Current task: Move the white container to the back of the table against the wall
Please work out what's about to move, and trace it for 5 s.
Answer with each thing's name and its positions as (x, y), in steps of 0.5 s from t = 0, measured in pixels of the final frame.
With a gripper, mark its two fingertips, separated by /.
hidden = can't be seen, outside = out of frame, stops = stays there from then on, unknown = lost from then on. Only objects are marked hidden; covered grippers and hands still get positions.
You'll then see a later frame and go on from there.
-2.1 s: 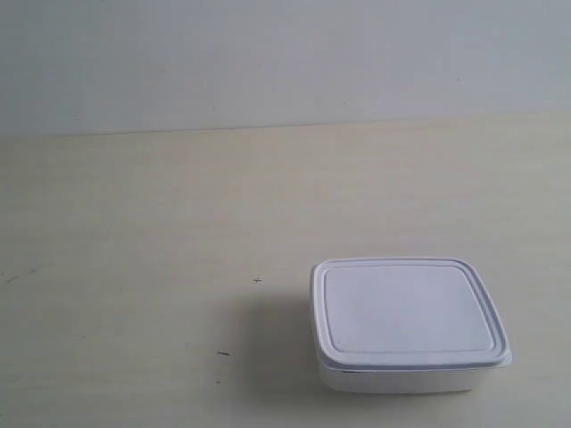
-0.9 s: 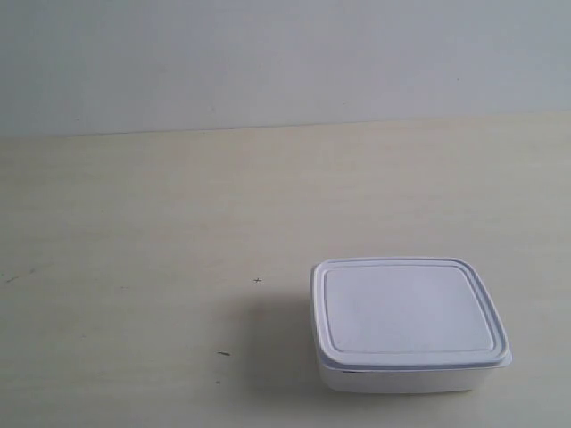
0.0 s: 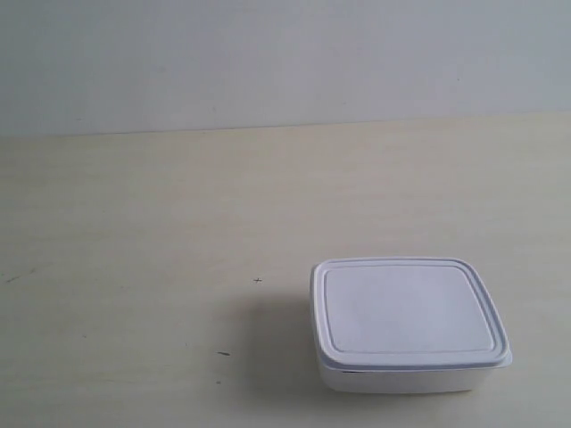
robot's left gripper: outside outside outside outside outside outside outside/(0, 272) (117, 289)/(118, 289) (279, 324)/(280, 324) outside outside
robot's right gripper: outside outside outside outside outside outside outside (535, 385)/(536, 384) (504, 376)/(505, 375) (467, 426)/(467, 425) (496, 403)/(497, 403)

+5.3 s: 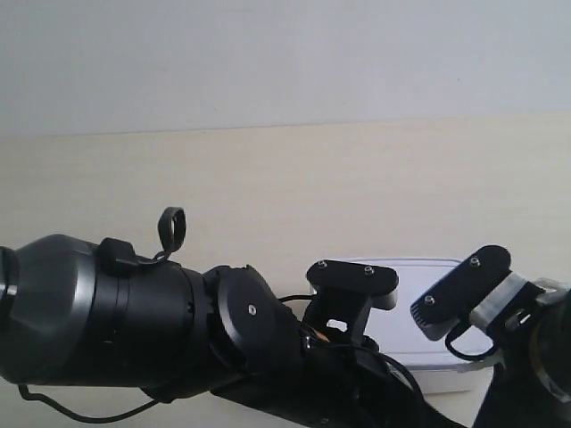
white lidded container: (409, 325) (406, 314) (403, 304) (399, 291) (389, 268) (376, 240) (370, 219) (363, 198) (358, 180) (354, 164) (351, 152)
robot's left gripper: (415, 426)/(415, 426) (401, 400)/(402, 401) (377, 370)/(377, 370) (364, 340)/(365, 341) (363, 324)/(363, 324) (362, 285)/(362, 285) (334, 258)/(335, 258) (334, 236)/(334, 236) (325, 200)/(326, 200) (328, 184)/(328, 184) (329, 177)/(329, 177)
robot's right gripper: (512, 398)/(513, 398) (498, 390)/(499, 389) (460, 390)/(461, 390) (445, 346)/(446, 345) (437, 324)/(438, 324) (411, 276)/(412, 276) (423, 257)/(424, 257) (403, 231)/(403, 231) (403, 216)/(404, 216) (395, 197)/(396, 197) (383, 185)/(384, 185)

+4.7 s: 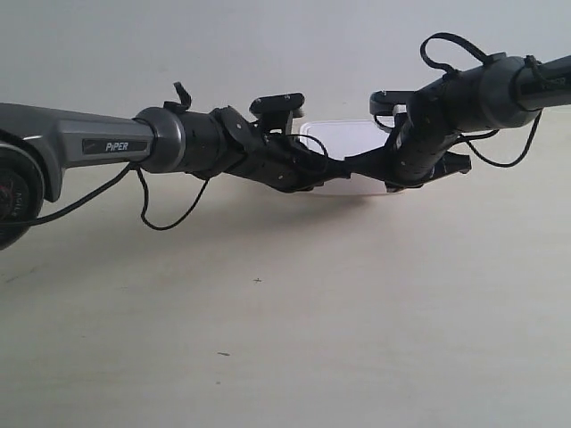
white lidded container: (352, 158) (349, 149) (344, 140) (342, 133) (341, 129) stops
robot's left gripper: (327, 179)/(327, 179) (327, 174)/(327, 174) (321, 164)/(321, 164) (329, 176)/(330, 176) (299, 182)/(300, 182) (236, 186)/(237, 186) (223, 174)/(224, 174) (206, 173)/(206, 173) (151, 190)/(151, 190) (112, 271)/(113, 271) (101, 339)/(101, 339)
robot's right gripper: (389, 189)/(390, 189) (379, 179)/(379, 179) (366, 162)/(366, 162) (353, 148)/(353, 148) (348, 143)/(349, 143) (335, 149)/(335, 149) (327, 148)/(328, 148) (324, 156)/(325, 156) (400, 125)/(401, 125) (526, 129)/(526, 129) outside

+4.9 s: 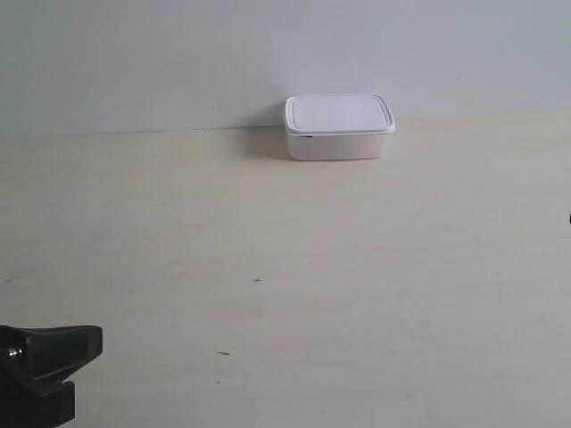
robot's left gripper: (101, 339)/(101, 339) (114, 383)/(114, 383) (108, 388)/(109, 388) outside outside outside outside outside outside outside outside
robot's right gripper: outside (569, 281)/outside outside outside (558, 378)/(559, 378) outside outside outside outside outside outside

